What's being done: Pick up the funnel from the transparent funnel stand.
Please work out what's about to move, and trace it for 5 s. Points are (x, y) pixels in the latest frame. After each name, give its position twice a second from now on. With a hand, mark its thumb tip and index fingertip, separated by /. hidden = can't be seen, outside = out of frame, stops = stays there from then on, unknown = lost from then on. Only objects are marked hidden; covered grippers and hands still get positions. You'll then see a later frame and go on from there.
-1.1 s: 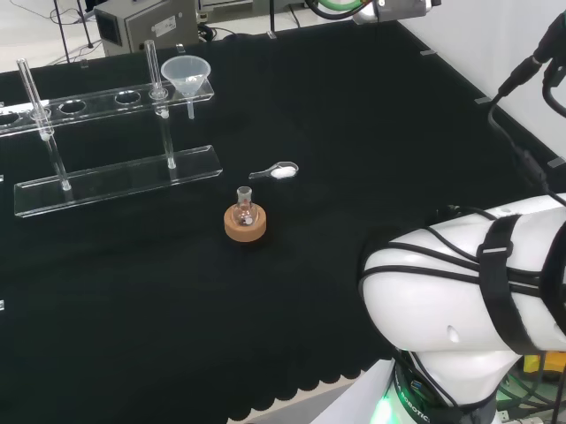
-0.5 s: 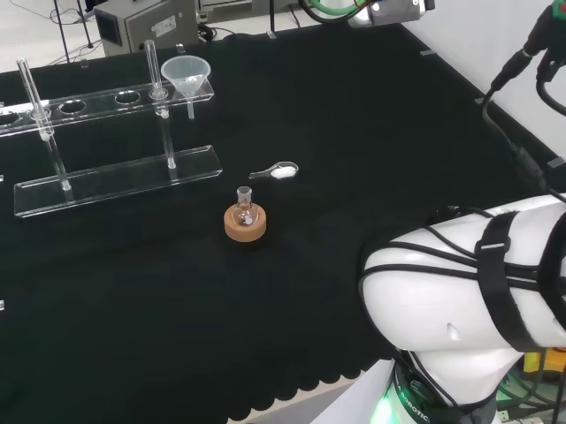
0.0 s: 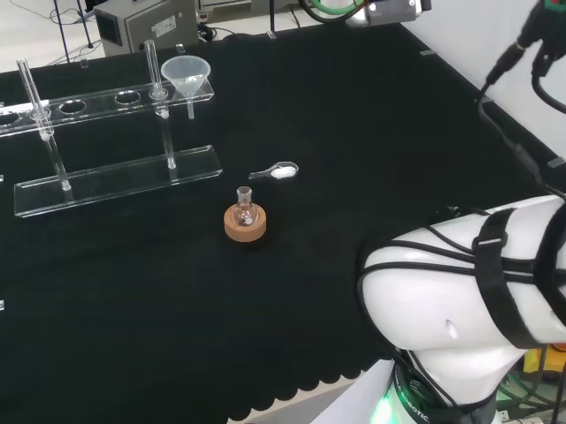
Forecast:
white robot hand: outside outside outside outside (204, 34)/(225, 21) (191, 52)/(212, 34) (177, 70)/(198, 48) (170, 81)/(192, 57) (168, 88)/(191, 63) (172, 92)/(194, 69) (178, 93)/(195, 72)

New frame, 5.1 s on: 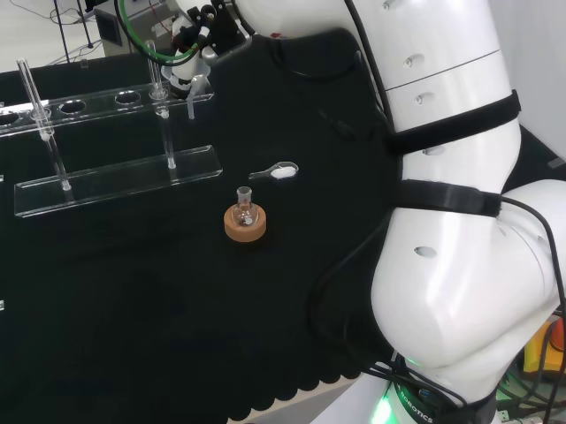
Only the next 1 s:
robot's hand: (181, 71) (182, 72) (195, 75)

